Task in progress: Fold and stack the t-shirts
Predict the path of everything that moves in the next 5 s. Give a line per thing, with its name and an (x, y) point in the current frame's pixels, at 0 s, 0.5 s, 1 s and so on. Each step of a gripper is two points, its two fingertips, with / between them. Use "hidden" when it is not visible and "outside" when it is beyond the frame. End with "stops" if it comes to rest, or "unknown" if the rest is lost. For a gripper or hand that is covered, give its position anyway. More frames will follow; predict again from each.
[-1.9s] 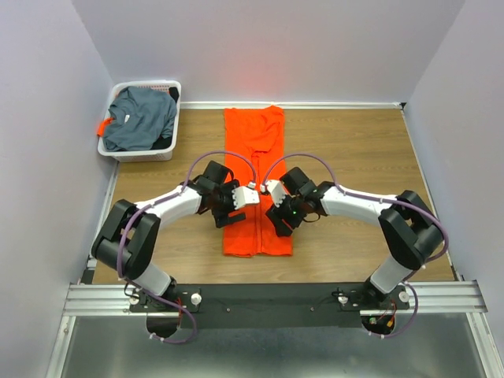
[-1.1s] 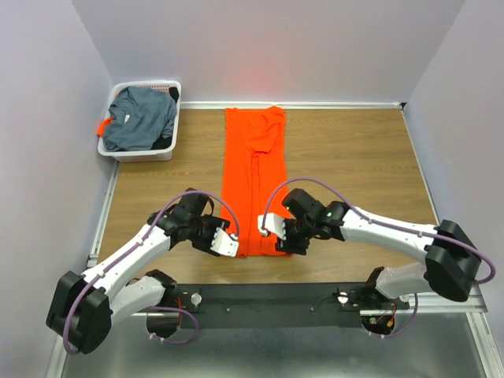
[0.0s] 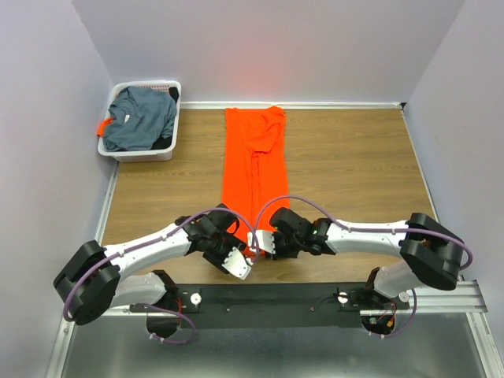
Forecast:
orange t-shirt: (255, 183) (255, 183) (255, 178) (256, 166) (255, 158) (255, 156) (255, 155) (255, 155) (256, 158) (261, 172) (267, 179)
robot's left gripper: (233, 246)/(224, 259) (230, 250)/(230, 250) (233, 238)/(233, 238) (231, 196)/(231, 196) (228, 165)/(228, 165) (229, 158)/(229, 158) (223, 140)/(223, 152) (227, 144)/(231, 155) (232, 188)/(236, 193) (235, 207)/(239, 210) (237, 184)/(241, 193)
robot's right gripper: (277, 253)/(276, 249) (277, 249)/(277, 249) (283, 239)/(283, 239) (285, 193)/(285, 193) (280, 164)/(280, 164) (278, 154)/(278, 154) (281, 136)/(283, 124) (283, 146)/(288, 138) (277, 190)/(280, 188) (287, 209)/(289, 208) (297, 204)/(301, 201)

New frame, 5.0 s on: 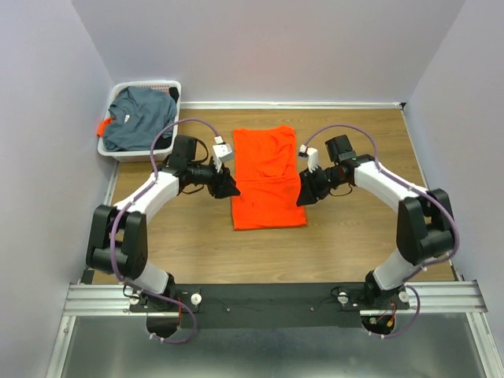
orange t-shirt: (267, 179) (267, 179) (267, 179) (267, 179) (266, 176) (270, 183) (276, 193) (275, 199) (271, 209) (269, 223) (269, 222)
robot's left gripper: (237, 184)/(241, 193) (239, 222)/(237, 237) (241, 225)/(239, 233) (240, 228)/(239, 231) (240, 227)/(240, 227) (239, 211)/(239, 211) (245, 211)/(245, 211) (244, 172)/(244, 172) (240, 192)/(240, 192) (237, 198)/(237, 201) (253, 174)/(253, 188)
robot's right gripper: (297, 204)/(301, 201) (304, 222)/(305, 214) (302, 223)/(303, 211) (300, 227)/(300, 212) (301, 222)/(301, 222) (305, 204)/(305, 204) (317, 214)/(317, 214) (312, 186)/(312, 186) (305, 192)/(305, 192) (305, 201)/(307, 197) (289, 178)/(290, 176)

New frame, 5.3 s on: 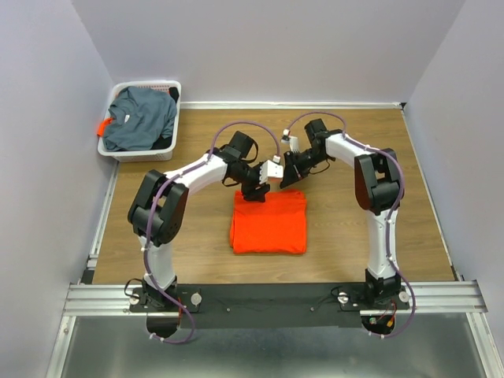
orange t-shirt: (269, 222) (268, 234) (267, 245) (267, 245) (267, 245) (267, 242) stops
robot's left gripper: (265, 188)/(265, 201) (268, 211)/(267, 217) (269, 219)/(268, 226) (271, 223)/(271, 227) (274, 221)/(274, 221) (273, 215)/(273, 215) (274, 207)/(274, 207) (269, 199)/(268, 208) (248, 189)/(248, 199) (248, 195)/(247, 205) (249, 205)/(249, 206)
robot's right gripper: (280, 187)/(281, 186) (281, 202)/(282, 202) (285, 212)/(285, 212) (278, 207)/(279, 207) (271, 220)/(271, 220) (270, 223)/(271, 223) (270, 224)/(271, 224) (276, 211)/(279, 209) (292, 199)/(296, 195) (299, 216)/(303, 212) (301, 223)/(305, 219)

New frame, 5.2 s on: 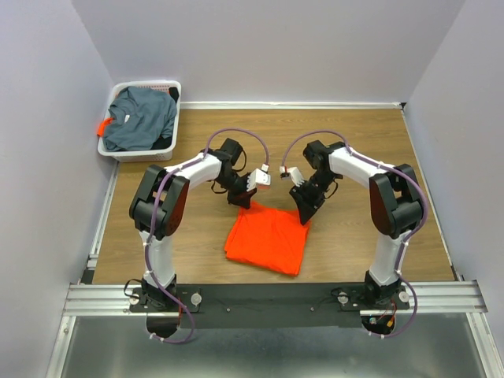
orange t-shirt: (268, 239) (270, 235) (273, 231) (275, 223) (276, 212) (276, 201) (277, 201) (274, 200) (275, 198) (277, 197) (278, 196)
robot's left gripper: (250, 208)/(250, 208) (251, 208)/(251, 208) (247, 205)/(247, 205) (245, 195)/(245, 195) (239, 170)/(241, 177) (244, 186)/(249, 193) (258, 218)/(262, 221) (257, 210)/(259, 213) (272, 225)/(273, 226) (268, 204)/(270, 208) (266, 170)/(273, 171)
robot's right gripper: (301, 223)/(304, 220) (303, 209)/(303, 209) (309, 212)/(309, 212) (307, 208)/(307, 208) (300, 180)/(311, 171) (293, 187)/(300, 183) (289, 222)/(292, 223) (295, 202)/(296, 202) (282, 221)/(282, 221) (284, 206)/(288, 206) (293, 180)/(302, 186)

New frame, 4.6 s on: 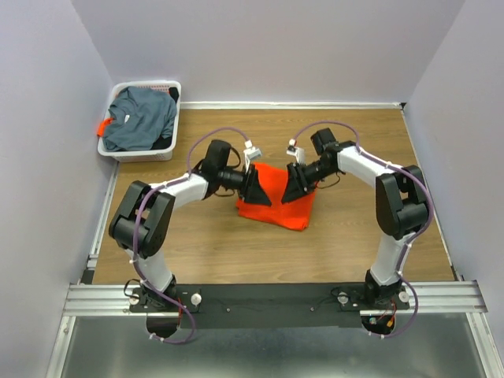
orange t-shirt: (277, 197) (280, 193) (297, 176) (297, 176) (310, 168) (362, 145) (376, 139) (376, 139) (376, 139) (376, 138) (376, 132)
robot's left gripper: (269, 198)/(272, 203) (264, 171)/(271, 170) (250, 143)/(261, 147) (216, 118)/(237, 127) (207, 133)/(229, 143) (206, 136)/(228, 146) (206, 136)/(228, 146) (200, 130)/(223, 140) (198, 131)/(221, 141) stops
robot's right gripper: (282, 201)/(287, 201) (293, 179)/(302, 185) (300, 156)/(315, 156) (281, 175)/(300, 166) (296, 176)/(316, 170) (357, 150)/(377, 141) (363, 143)/(382, 132) (366, 134)/(391, 131) (357, 165)/(380, 165) (358, 164)/(380, 163) (363, 156)/(384, 154)

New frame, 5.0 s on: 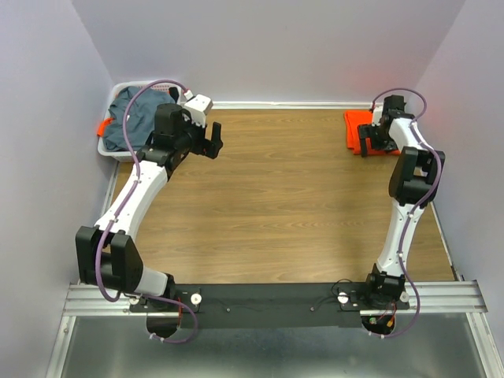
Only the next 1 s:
robot's right gripper: (363, 155)/(384, 153) (361, 152)/(383, 149) (371, 126)/(395, 123)

